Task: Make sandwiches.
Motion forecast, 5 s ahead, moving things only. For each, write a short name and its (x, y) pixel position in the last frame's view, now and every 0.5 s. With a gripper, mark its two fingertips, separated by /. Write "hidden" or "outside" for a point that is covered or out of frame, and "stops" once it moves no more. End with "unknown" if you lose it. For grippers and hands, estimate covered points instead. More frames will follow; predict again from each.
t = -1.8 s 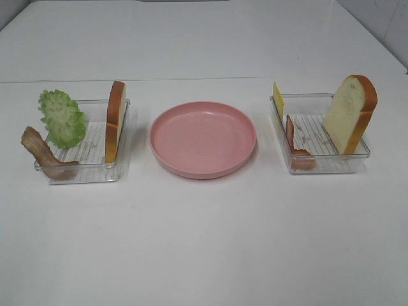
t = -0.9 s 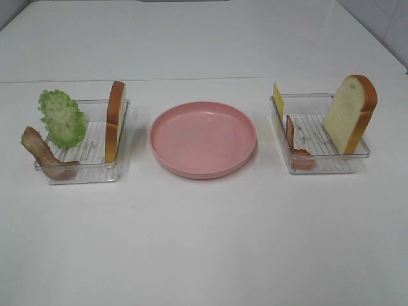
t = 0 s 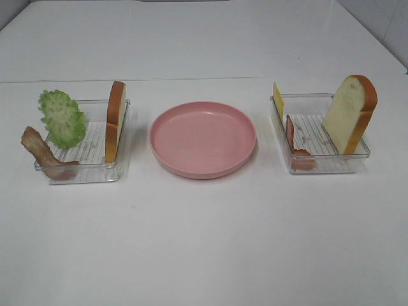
bread slice: (115, 122) (115, 122) (115, 122) (115, 122) (115, 122) (115, 122) (115, 122) (114, 123) (113, 124) (134, 95) (169, 91)
left gripper: outside outside outside outside (31, 63)/(71, 58) (78, 80)/(119, 78) (96, 102)/(135, 103) (103, 104)/(128, 107) (107, 105)/(124, 110) (123, 70)/(143, 75) (154, 65)/(174, 69)

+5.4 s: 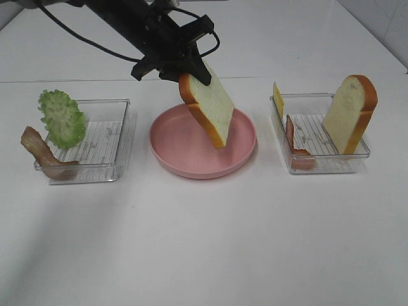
bread slice: (207, 105) (214, 126) (210, 131) (202, 138) (200, 142) stops
left gripper: (190, 83)/(208, 84) (197, 106)/(214, 107) (185, 113)/(212, 112) (154, 108)/(195, 106) (120, 71)/(164, 73) (72, 43)/(119, 42) (27, 50)/(74, 47) (17, 86)/(60, 83) (31, 108)/(67, 106) (43, 109)/(64, 108) (55, 103)/(63, 105)

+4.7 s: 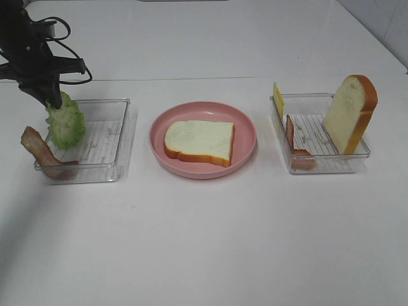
green lettuce leaf: (65, 120) (71, 113) (122, 60) (202, 72) (238, 94) (232, 112) (209, 126) (198, 135) stops
left gripper: (49, 107)/(59, 108) (60, 100)/(67, 102) (113, 48)/(119, 48) (198, 63)/(204, 61) (230, 84)/(235, 82) (226, 101)/(231, 100) (196, 113)/(203, 113) (170, 122)/(197, 116) (143, 94)/(184, 87) (98, 83)/(141, 83) (53, 71)/(99, 79)

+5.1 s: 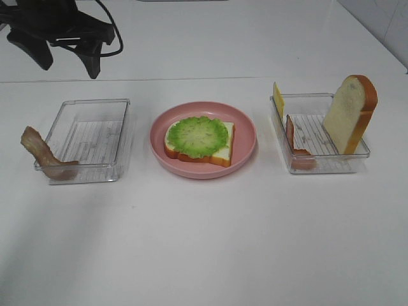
brown bacon strip: (47, 157) (47, 157) (47, 157) (47, 157) (47, 157) (49, 155) (57, 129) (99, 67) (165, 79) (226, 91) (214, 103)
left gripper: (47, 69)/(94, 78) (8, 103)/(46, 109) (0, 126)/(35, 129) (6, 146)/(44, 147) (17, 153)/(40, 153) (26, 152)/(33, 151) (33, 125)/(40, 124) (88, 67)/(94, 63) (157, 78)/(162, 73) (220, 89)/(225, 83) (203, 106)/(207, 99)

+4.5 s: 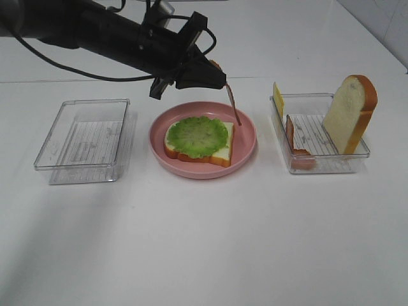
brown bacon strip: (227, 90) (215, 102) (202, 115) (195, 119) (192, 119) (187, 120) (185, 121) (184, 122) stops
left gripper: (221, 88)/(226, 82) (204, 105)/(208, 98) (187, 121)/(191, 115) (176, 128)/(180, 121) (170, 123)/(176, 116) (167, 121)/(180, 114) (174, 127)/(192, 115) (180, 129)/(202, 114) (169, 102)/(193, 87) (163, 88)/(189, 73) outside

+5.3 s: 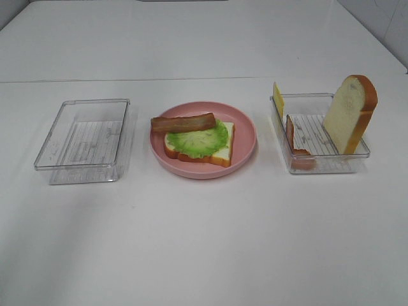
right gripper: outside outside outside outside outside outside outside outside outside (372, 79)/(404, 91) (331, 63)/(385, 75)

